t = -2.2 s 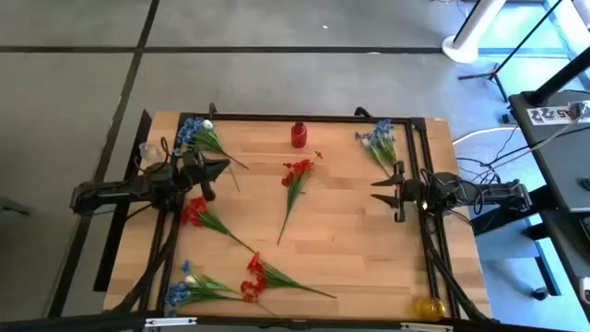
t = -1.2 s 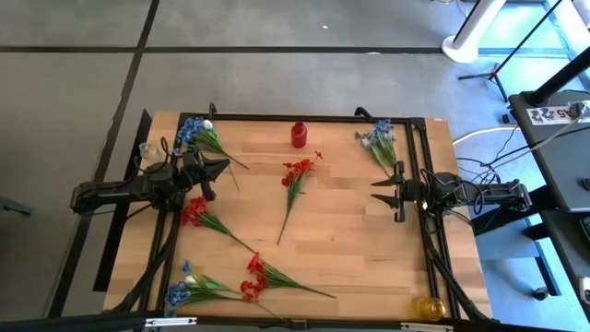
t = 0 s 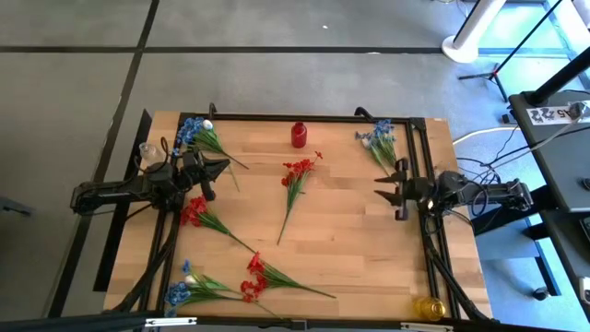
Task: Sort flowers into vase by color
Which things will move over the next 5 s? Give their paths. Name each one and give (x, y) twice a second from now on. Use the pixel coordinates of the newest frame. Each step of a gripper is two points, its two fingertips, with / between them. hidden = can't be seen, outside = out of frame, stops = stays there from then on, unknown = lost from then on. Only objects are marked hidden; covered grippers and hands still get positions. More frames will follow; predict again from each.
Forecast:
red flower bunch: (296, 185) (296, 185) (296, 185) (296, 184) (298, 178) (270, 155) (285, 84) (292, 68) (293, 74) (295, 78) (296, 88)
robot's right gripper: (376, 190)/(376, 180) (357, 170)/(359, 163) (302, 183)/(309, 182) (284, 190)/(297, 190) (292, 184)/(299, 183) (271, 159)/(272, 159) (291, 72)/(291, 71) (289, 77)/(289, 77) (294, 79)/(294, 79) (292, 88)/(293, 88) (298, 114)/(304, 107)

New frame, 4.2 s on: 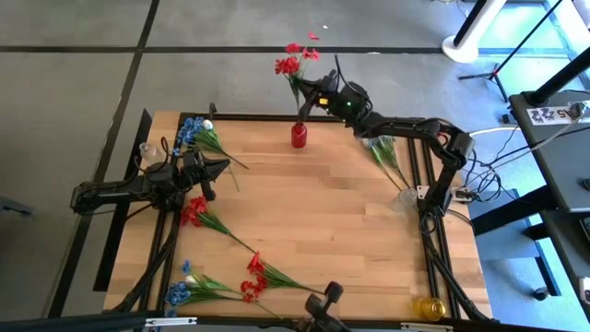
red flower bunch: (295, 73) (295, 82) (296, 91) (296, 101) stops
red flower bunch: (273, 279) (273, 279) (273, 279) (273, 279) (268, 275) (262, 270) (257, 266) (290, 173) (315, 92) (304, 71) (300, 76)
robot's right gripper: (296, 79)/(296, 79) (292, 100)/(295, 97) (307, 129)/(313, 119) (298, 214)/(300, 199) (290, 285)/(289, 269) (283, 291)/(281, 277) (265, 263)/(265, 261) (277, 166)/(278, 166) (314, 101)/(314, 100) (299, 78)/(299, 78) (293, 84)/(294, 84)

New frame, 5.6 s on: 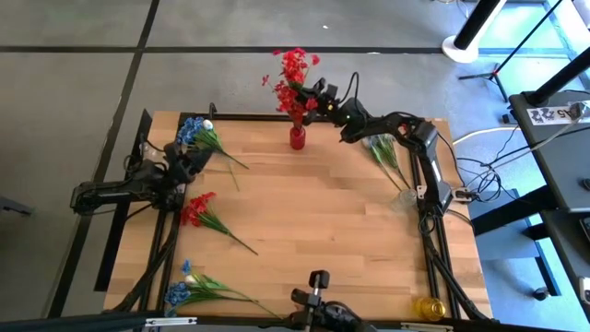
red flower bunch: (295, 81) (287, 90) (289, 95) (294, 104) stops
red flower bunch: (208, 219) (208, 219) (208, 219) (208, 219) (208, 219) (208, 219) (208, 219) (223, 206) (237, 192) (243, 185) (242, 185)
robot's left gripper: (216, 147)/(216, 147) (224, 147)/(224, 147) (228, 142)/(229, 143) (229, 144)/(229, 144) (240, 170)/(241, 171) (234, 211)/(235, 211) (206, 227)/(215, 224) (216, 221)/(224, 216) (242, 189)/(242, 189) (258, 181)/(258, 181) (232, 191)/(240, 186)
robot's right gripper: (293, 86)/(293, 85) (286, 97)/(286, 97) (289, 106)/(290, 101) (304, 123)/(305, 119) (331, 115)/(336, 102) (352, 121)/(360, 107) (361, 137)/(367, 123) (363, 141)/(368, 128) (353, 161)/(355, 146) (348, 193)/(352, 177) (336, 202)/(341, 187)

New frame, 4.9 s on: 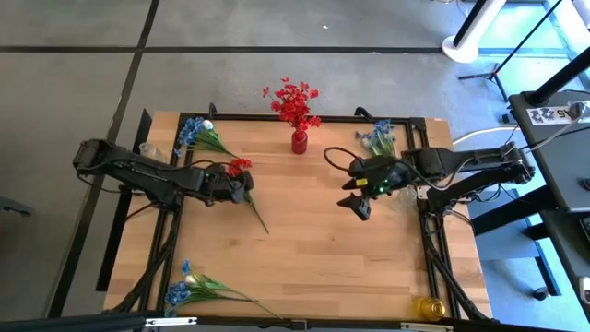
red flower bunch: (242, 185) (241, 182) (258, 179) (290, 180) (294, 176) (324, 144) (360, 95) (340, 90) (333, 94) (318, 111) (317, 113)
robot's left gripper: (236, 190)/(243, 187) (234, 183)/(241, 177) (260, 176)/(261, 175) (289, 183)/(290, 183) (291, 188)/(292, 190) (253, 171)/(253, 177) (241, 156)/(244, 160) (246, 154)/(248, 157) (244, 149)/(247, 151) (246, 145)/(249, 147) (243, 142)/(246, 145)
robot's right gripper: (338, 204)/(343, 189) (332, 200)/(338, 184) (318, 191)/(325, 176) (292, 203)/(301, 192) (282, 201)/(286, 195) (315, 152)/(316, 151) (346, 101)/(347, 100) (322, 98)/(322, 98) (317, 102)/(317, 102) (306, 121)/(307, 119) (311, 129)/(319, 118)

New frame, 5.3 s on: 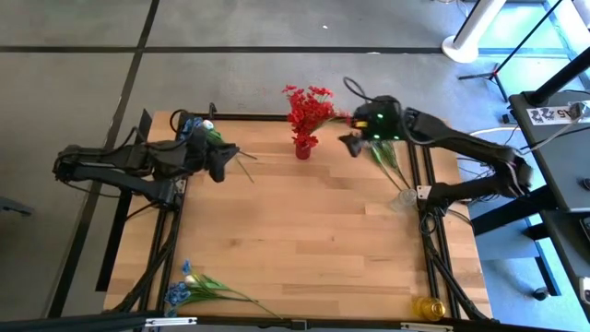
blue flower bunch: (383, 148) (383, 148) (384, 148) (385, 146) (379, 138) (357, 159) (348, 204) (353, 216) (351, 211) (358, 186) (408, 165)
robot's left gripper: (236, 146)/(239, 149) (250, 160)/(252, 164) (250, 161)/(253, 166) (250, 159)/(253, 163) (243, 153)/(245, 157) (237, 146)/(239, 150) (238, 146)/(240, 150) (244, 163)/(244, 168) (245, 172)/(245, 177) stops
robot's right gripper: (340, 137)/(351, 126) (377, 144)/(391, 138) (381, 147)/(392, 143) (385, 145)/(389, 143) (385, 132)/(385, 132) (355, 159)/(355, 159) (350, 207)/(351, 206) (351, 222)/(358, 210) (355, 219)/(359, 212) (346, 192)/(346, 192) (403, 174)/(403, 174)

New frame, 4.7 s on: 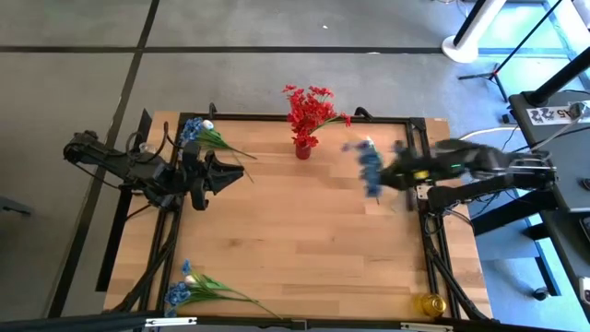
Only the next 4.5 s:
blue flower bunch: (376, 169) (430, 163) (443, 156) (427, 163) (411, 176) (416, 184) stops
robot's left gripper: (244, 169)/(244, 174) (253, 167)/(253, 172) (262, 164)/(263, 170) (261, 163)/(262, 169) (262, 148)/(261, 153) (263, 133)/(267, 135) (228, 113)/(233, 110) (205, 133)/(210, 123) (207, 142)/(210, 131) (215, 139)/(215, 138)
robot's right gripper: (368, 181)/(368, 180) (417, 173)/(417, 173) (432, 162)/(432, 162) (419, 166)/(419, 166) (415, 184)/(416, 174) (428, 171)/(432, 156) (431, 155)/(436, 141) (429, 147)/(435, 134) (421, 143)/(429, 132) (405, 151)/(413, 137)

